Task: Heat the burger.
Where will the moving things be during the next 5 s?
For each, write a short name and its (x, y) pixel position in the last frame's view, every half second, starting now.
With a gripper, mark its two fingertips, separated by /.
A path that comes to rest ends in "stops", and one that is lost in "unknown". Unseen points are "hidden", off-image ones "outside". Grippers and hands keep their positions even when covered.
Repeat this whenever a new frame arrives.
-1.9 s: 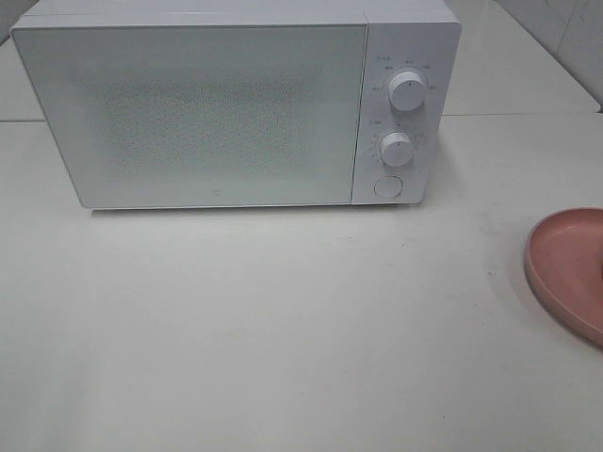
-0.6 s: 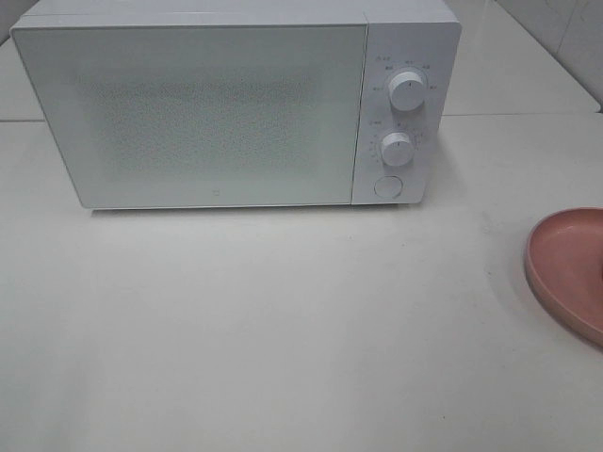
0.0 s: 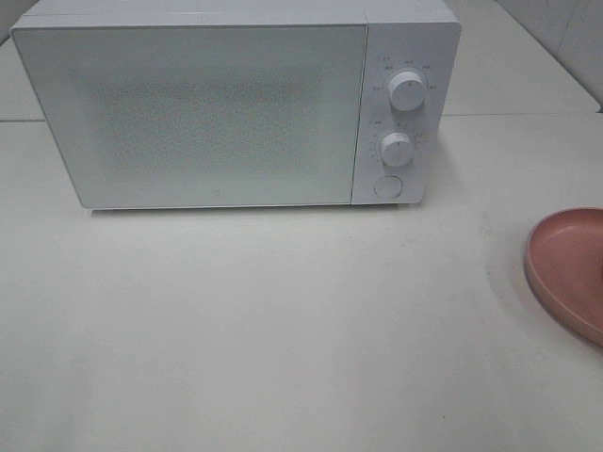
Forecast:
black robot gripper: outside outside outside (546, 156)/(553, 156) (474, 189)/(481, 189) (411, 209)/(419, 209) (399, 208)/(406, 208) (405, 208)/(410, 212) (418, 211)/(420, 217) (423, 216)/(423, 221) (413, 205)/(413, 211)

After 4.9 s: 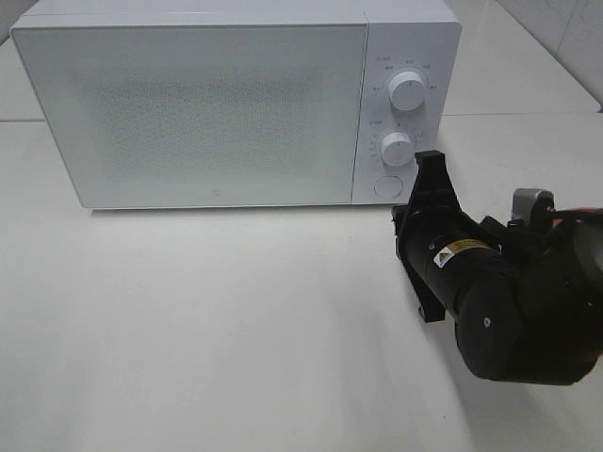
white microwave door: (202, 117) (202, 117) (202, 117) (202, 117) (202, 117) (202, 117) (196, 139) (138, 193) (84, 228) (62, 238) (60, 239)
black robot gripper: (415, 207)/(415, 213) (406, 197)/(406, 202) (397, 191)/(397, 197) (390, 186)/(390, 192) (390, 184)/(390, 190) (388, 183)/(388, 189) (384, 184)/(384, 189) (384, 184)/(384, 189) (385, 183)/(385, 189) (385, 179)/(385, 184) (379, 184)/(380, 190)

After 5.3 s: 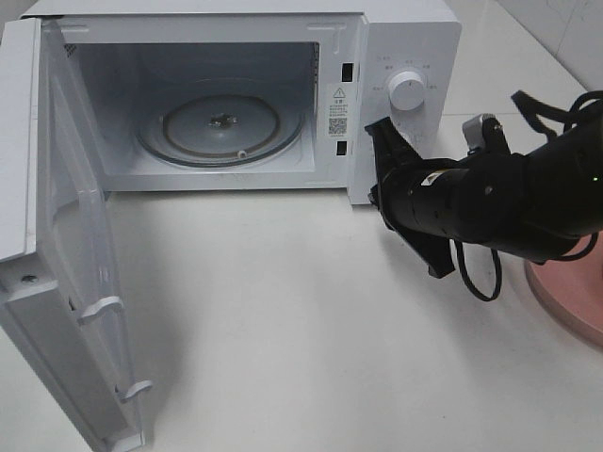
black robot gripper: (373, 192)/(376, 198) (369, 232)/(375, 236) (424, 280)/(452, 279) (491, 293)/(549, 285) (510, 299)/(578, 286) (519, 305)/(595, 289) (515, 310)/(595, 292) (511, 315)/(595, 296) (513, 316)/(582, 299) (545, 307)/(555, 302) (550, 308)/(560, 302)

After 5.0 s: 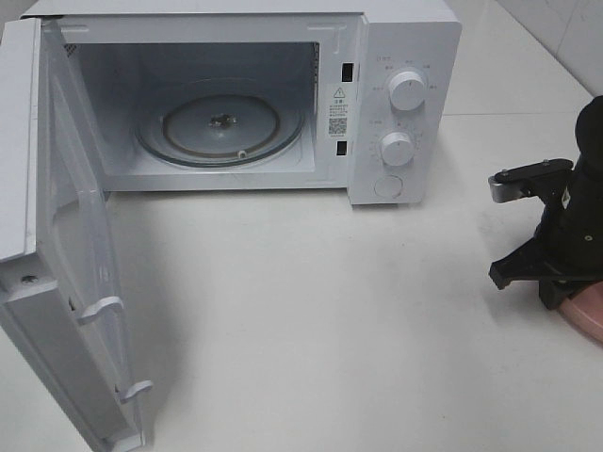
pink plate: (585, 275) (589, 277) (589, 279) (585, 283) (578, 290) (570, 297) (550, 299) (520, 298) (481, 294) (438, 290) (398, 286)
burger: hidden hidden hidden hidden hidden hidden hidden (541, 255) (504, 248) (451, 237) (403, 225)
black robot gripper: (550, 308)/(560, 302) (563, 313)/(572, 305) (558, 314)/(568, 305) (552, 326)/(562, 316) (553, 341)/(560, 332) (554, 357)/(558, 348) (547, 364)/(550, 354) (536, 365)/(538, 354) (508, 362)/(510, 351) (474, 357)/(475, 345) (443, 351)/(445, 340)

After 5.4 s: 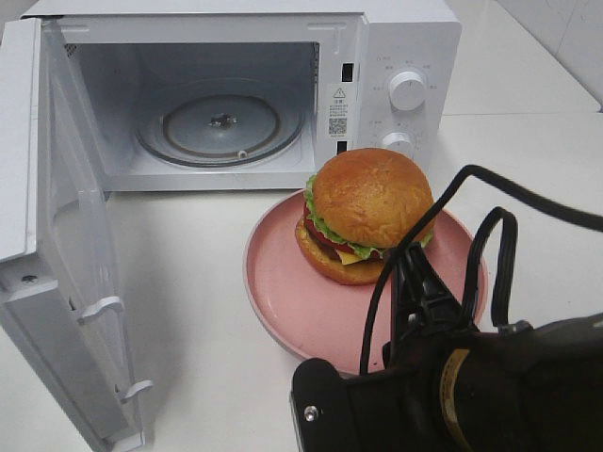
pink plate: (366, 282) (336, 266) (331, 270) (329, 276) (298, 264) (277, 254) (279, 232) (258, 210) (238, 187) (222, 165) (209, 149)
burger: (366, 216) (335, 203) (321, 210) (318, 217) (290, 203) (271, 195) (274, 178) (256, 159) (238, 140) (228, 123) (218, 108)
black robot gripper: (418, 347)/(420, 335) (395, 324)/(397, 313) (395, 321)/(398, 309) (396, 317)/(399, 306) (369, 300)/(372, 289) (356, 288)/(359, 277) (351, 263)/(354, 253) (320, 238)/(322, 228) (288, 212)/(290, 204) (261, 188)/(263, 180) (237, 171)/(239, 164)

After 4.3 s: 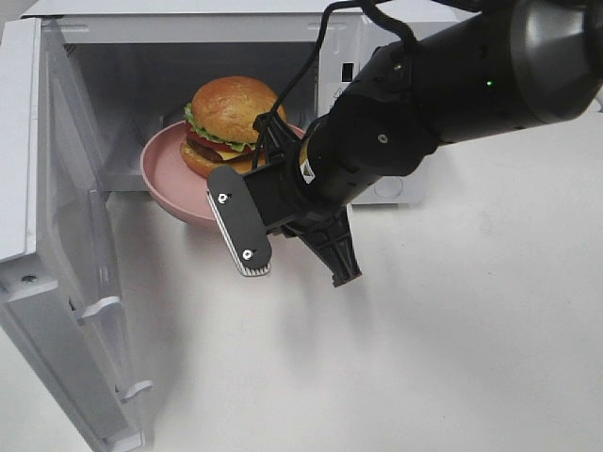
pink plate: (229, 172) (211, 153) (206, 143) (208, 134) (210, 125) (212, 119) (217, 122) stops
burger: (234, 130) (220, 112) (215, 103) (216, 96) (218, 89) (220, 83) stops
black robot gripper: (273, 196)/(275, 187) (243, 176)/(245, 169) (227, 164)/(229, 156) (223, 156)/(225, 149) (220, 148)/(222, 141) (217, 142)/(219, 135) (223, 151)/(222, 133) (233, 180)/(227, 115) (247, 190)/(243, 109) (279, 201)/(277, 110) (334, 229)/(360, 130)

